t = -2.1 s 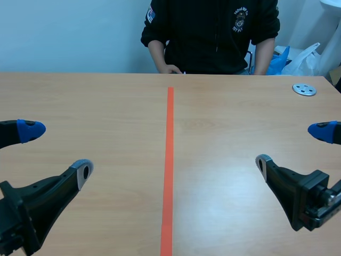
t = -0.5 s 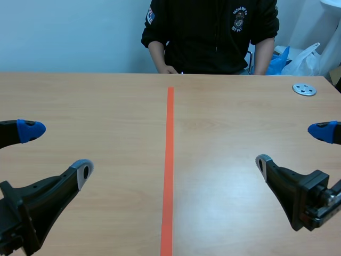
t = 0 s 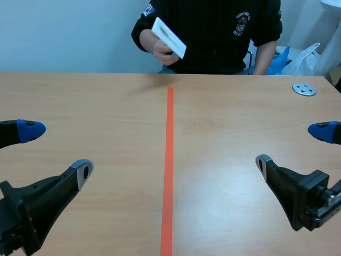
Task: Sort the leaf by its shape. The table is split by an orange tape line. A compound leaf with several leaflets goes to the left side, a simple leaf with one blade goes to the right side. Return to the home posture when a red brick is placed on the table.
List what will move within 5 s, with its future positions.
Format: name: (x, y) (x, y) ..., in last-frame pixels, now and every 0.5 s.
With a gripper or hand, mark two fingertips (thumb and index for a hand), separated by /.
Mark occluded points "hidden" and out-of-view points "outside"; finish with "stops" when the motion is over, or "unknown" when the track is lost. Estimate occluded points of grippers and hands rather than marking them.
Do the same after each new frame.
narrow white card with slender leaf on blue brick: (169, 38) (162, 139) (167, 153) (167, 153) (167, 153) (167, 153) (167, 153) (167, 153) (168, 154) (172, 159) (169, 112)
hand on the left: (175, 47)/(172, 51) (175, 152)/(156, 155) (184, 145)/(153, 151) (188, 100)/(158, 108) (181, 74)/(175, 80) outside outside outside outside outside outside
robot's left gripper: (39, 129)/(82, 159) (39, 129)/(82, 159) (39, 129)/(82, 159) (40, 131)/(83, 160) (48, 126)/(89, 156) (87, 141)/(120, 166) (136, 145)/(165, 171) (162, 147)/(191, 174) (172, 149)/(185, 160) (177, 153)/(177, 153) (167, 105)/(167, 105)

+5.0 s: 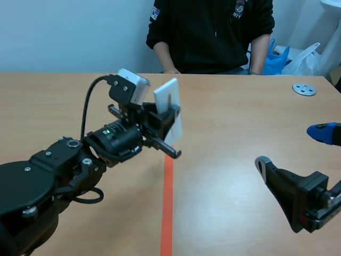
narrow white card with slender leaf on blue brick: (169, 112) (82, 97) (44, 113) (43, 119) (43, 126) stops
large white card with lobed leaf on blue brick: hidden hidden hidden hidden hidden hidden hidden hidden (181, 62) (168, 133) (166, 153)
hand on the left: outside outside outside outside outside outside outside outside (190, 75)/(183, 81) (179, 149)/(155, 151) (181, 158)/(151, 161)
robot's left gripper: (167, 105)/(167, 105) (81, 90)/(81, 91) (45, 105)/(45, 105) (38, 120)/(39, 119) (20, 114)/(50, 110) (5, 82)/(48, 79) (32, 78)/(75, 88) (51, 130)/(95, 148) (54, 135)/(100, 152) (58, 133)/(103, 152) (59, 133)/(104, 153)
robot's right gripper: (261, 164)/(308, 136) (261, 164)/(308, 136) (261, 164)/(308, 136) (261, 164)/(308, 135) (261, 164)/(308, 135) (261, 163)/(308, 135) (261, 163)/(309, 135) (267, 155)/(313, 127) stops

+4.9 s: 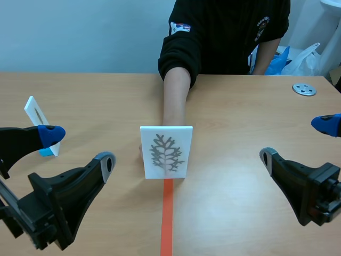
large white card with lobed leaf on blue brick: (166, 153) (166, 153) (166, 153) (166, 153) (166, 153) (166, 153) (165, 153) (163, 149) (194, 128) (287, 107) (335, 112)
white card with ginkgo leaf on yellow brick: hidden hidden hidden hidden hidden hidden (276, 67) (266, 69) (259, 71) (249, 75) (237, 79)
hand on the left: (179, 163)/(153, 165) (191, 139)/(142, 144) (183, 86)/(167, 92) outside outside outside (246, 70)/(241, 74) (253, 65)/(251, 73) (252, 63)/(250, 74) (240, 69)/(237, 76) (228, 73)/(225, 78)
hand on the right: outside outside (259, 75)/(265, 78) (262, 73)/(267, 74) (262, 75)/(269, 77) (272, 70)/(278, 70) (283, 62)/(289, 60) (279, 68)/(289, 70) outside outside outside
robot's right gripper: (266, 156)/(313, 127) (266, 157)/(313, 128) (268, 148)/(314, 119) (230, 166)/(264, 140) (171, 173)/(202, 147) (146, 172)/(174, 148) (157, 163)/(166, 155) (159, 162)/(161, 160) (183, 131)/(185, 129) (282, 116)/(285, 116) (329, 118)/(332, 118)

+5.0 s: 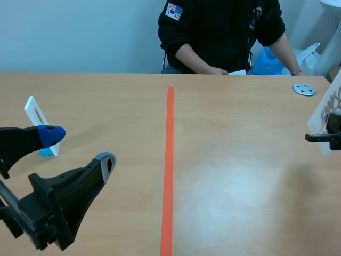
large white card with lobed leaf on blue brick: (335, 112) (330, 107) (319, 112) (308, 117) (296, 122) stops
white card with ginkgo leaf on yellow brick: (237, 79) hidden hidden hidden hidden hidden (213, 68) (167, 140) (168, 162) (169, 166) (169, 166)
hand on the left: (228, 73)/(225, 78) (220, 75)/(216, 81) outside outside outside outside (210, 69)/(207, 76) (179, 150)/(152, 150) (188, 151)/(155, 153) (199, 101)/(165, 112) outside
robot's left gripper: (59, 133)/(104, 153) (59, 133)/(104, 153) (59, 133)/(104, 153) (59, 133)/(104, 153) (59, 133)/(104, 153) (60, 134)/(105, 155) (60, 134)/(105, 157) (58, 134)/(104, 157) (58, 134)/(104, 157) (58, 134)/(104, 157) (68, 144)/(105, 165)
robot's right gripper: (329, 118)/(332, 118) (318, 113)/(321, 113) (292, 120)/(298, 120) (281, 115)/(310, 115) (286, 88)/(332, 86) (283, 98)/(334, 86) (258, 132)/(307, 110) (256, 139)/(306, 119) stops

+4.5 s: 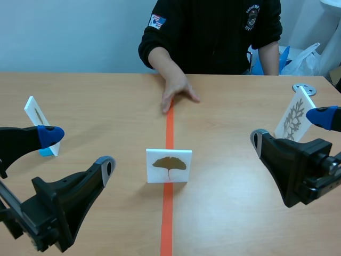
white card with ginkgo leaf on yellow brick: (169, 166) (169, 166) (169, 166) (169, 166) (169, 166) (168, 166) (168, 163) (150, 145) (117, 126) (76, 135) (64, 147)
robot's left gripper: (58, 134)/(104, 157) (68, 144)/(105, 165) (110, 148)/(139, 175) (154, 148)/(181, 179) (161, 156)/(187, 187) (166, 160)/(177, 172) (167, 170)/(168, 171) (166, 144)/(167, 144) (112, 124)/(112, 124) (68, 138)/(68, 138) (64, 149)/(66, 149)

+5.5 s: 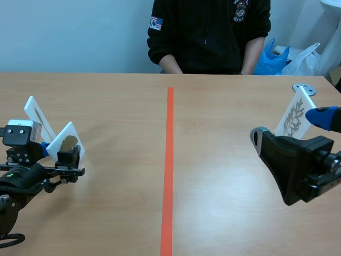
small white card with fern leaf on red brick: hidden hidden hidden hidden (197, 74) (177, 135) (167, 163) (166, 163) stops
hand on the left: outside outside outside outside (195, 78)/(192, 84) (181, 136)/(167, 141) (186, 143)/(156, 148) outside outside outside outside
hand on the right: outside outside outside outside outside outside outside outside outside (268, 69)/(272, 74) (262, 74)/(267, 76)
robot's left gripper: (51, 146)/(73, 147) (63, 134)/(86, 135) (51, 84)/(79, 87) (49, 101)/(104, 116) (59, 131)/(113, 151) stops
robot's right gripper: (256, 137)/(306, 119) (256, 137)/(306, 119) (256, 137)/(306, 119) (256, 135)/(306, 117) (266, 137)/(316, 117) (266, 137)/(316, 117) (266, 143)/(315, 121) (234, 166)/(275, 141) (188, 174)/(221, 148) (151, 181)/(178, 155) (155, 179)/(165, 168)

